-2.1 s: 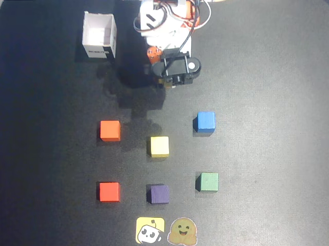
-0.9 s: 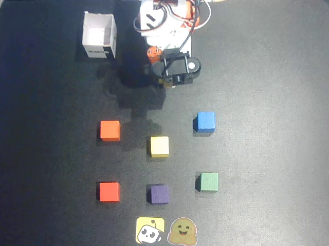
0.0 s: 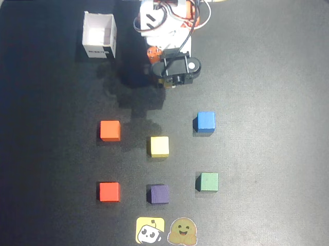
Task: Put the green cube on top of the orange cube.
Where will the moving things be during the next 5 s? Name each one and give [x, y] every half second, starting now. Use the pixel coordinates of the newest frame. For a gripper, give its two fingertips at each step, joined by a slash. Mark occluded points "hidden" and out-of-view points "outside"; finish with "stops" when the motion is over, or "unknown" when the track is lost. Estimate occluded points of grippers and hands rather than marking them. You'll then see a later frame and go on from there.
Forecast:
gripper: [170, 85]/[170, 85] [170, 85]/[170, 85] [170, 85]/[170, 85] [170, 85]/[169, 85] [174, 96]/[164, 96] [181, 129]/[169, 129] [200, 157]/[188, 157] [216, 175]/[200, 176] [220, 179]/[204, 179] [222, 183]/[205, 183] [223, 187]/[208, 187]

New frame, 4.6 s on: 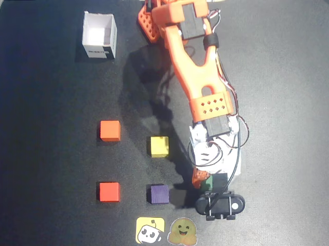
green cube: [209, 182] [209, 182] [208, 181] [192, 172] [162, 145] [137, 124] [114, 114] [113, 114] [107, 116] [107, 122] [108, 126]
gripper: [223, 186]/[206, 185] [223, 186]/[208, 185] [221, 183]/[211, 182] [202, 173]/[191, 172] [171, 149]/[160, 146] [137, 122]/[127, 118] [124, 115]/[114, 111] [122, 113]/[111, 112] [117, 113]/[106, 112] [115, 122]/[104, 120] [118, 126]/[108, 124]

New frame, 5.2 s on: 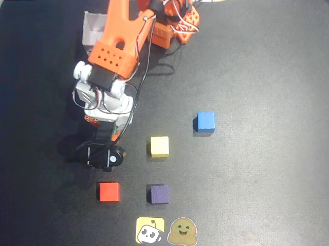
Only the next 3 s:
gripper: [118, 127]/[107, 125] [115, 131]/[104, 129] [116, 131]/[106, 128] [116, 131]/[105, 128] [117, 130]/[98, 126] [115, 133]/[96, 128] [145, 121]/[141, 120]

